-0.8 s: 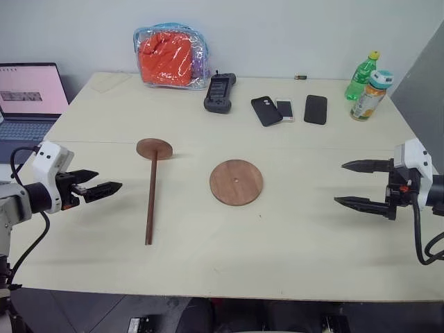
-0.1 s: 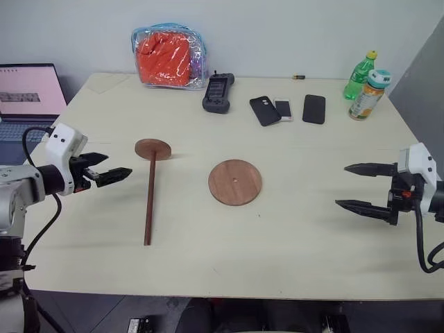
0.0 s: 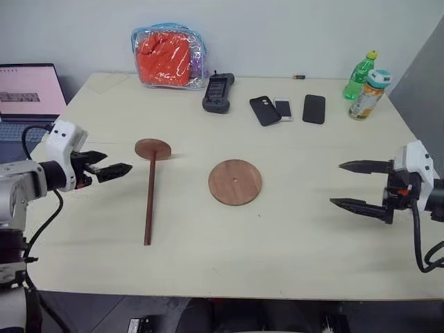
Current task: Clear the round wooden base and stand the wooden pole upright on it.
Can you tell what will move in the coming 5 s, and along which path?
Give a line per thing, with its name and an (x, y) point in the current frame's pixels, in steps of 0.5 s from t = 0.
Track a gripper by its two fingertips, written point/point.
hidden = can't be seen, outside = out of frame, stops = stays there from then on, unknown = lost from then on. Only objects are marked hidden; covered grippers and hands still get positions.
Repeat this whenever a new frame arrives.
wooden pole with disc top: (152, 182) (152, 182) (153, 181) (154, 180) (155, 180) (161, 158) (187, 110) (224, 87) (235, 98) (242, 108) (241, 110)
left gripper: (132, 166)/(108, 155) (153, 165)/(130, 160) (159, 165)/(139, 160) (166, 164)/(148, 159) (171, 164)/(156, 159) (174, 144)/(166, 140) (199, 100)/(192, 96) (239, 77)/(232, 74) (249, 88)/(241, 86) (255, 97)/(248, 95) (255, 101)/(248, 99)
right gripper: (330, 199)/(339, 166) (290, 214)/(293, 173) (288, 212)/(290, 172) (287, 211)/(287, 170) (285, 210)/(285, 169) (289, 210)/(289, 169) (296, 203)/(301, 164) (293, 197)/(310, 161) (283, 205)/(300, 172) (275, 211)/(293, 181) (274, 212)/(292, 182)

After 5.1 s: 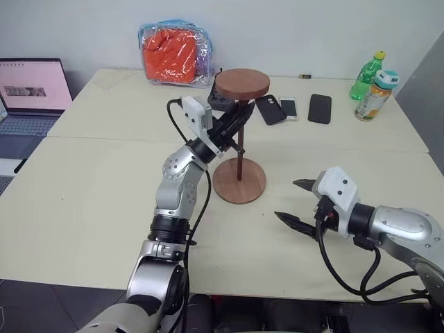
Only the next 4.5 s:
wooden pole with disc top: (241, 110) (243, 111) (241, 111) (239, 114) (235, 117) (232, 120) (228, 123) (223, 122) (211, 112) (207, 105)
round wooden base: (239, 181) (239, 181) (239, 181) (238, 182) (234, 183) (232, 185) (230, 185) (229, 185) (231, 182) (235, 179)
left gripper: (255, 101)/(248, 99) (257, 105)/(250, 103) (255, 106)/(249, 103) (253, 111)/(246, 108) (248, 114)/(241, 111) (244, 117)/(237, 114) (240, 121)/(233, 118) (237, 128)/(229, 124) (233, 146)/(222, 140) (234, 155)/(219, 145)
right gripper: (274, 212)/(292, 182) (274, 214)/(292, 184) (274, 215)/(292, 186) (274, 214)/(291, 185) (272, 209)/(292, 181) (271, 205)/(292, 178) stops

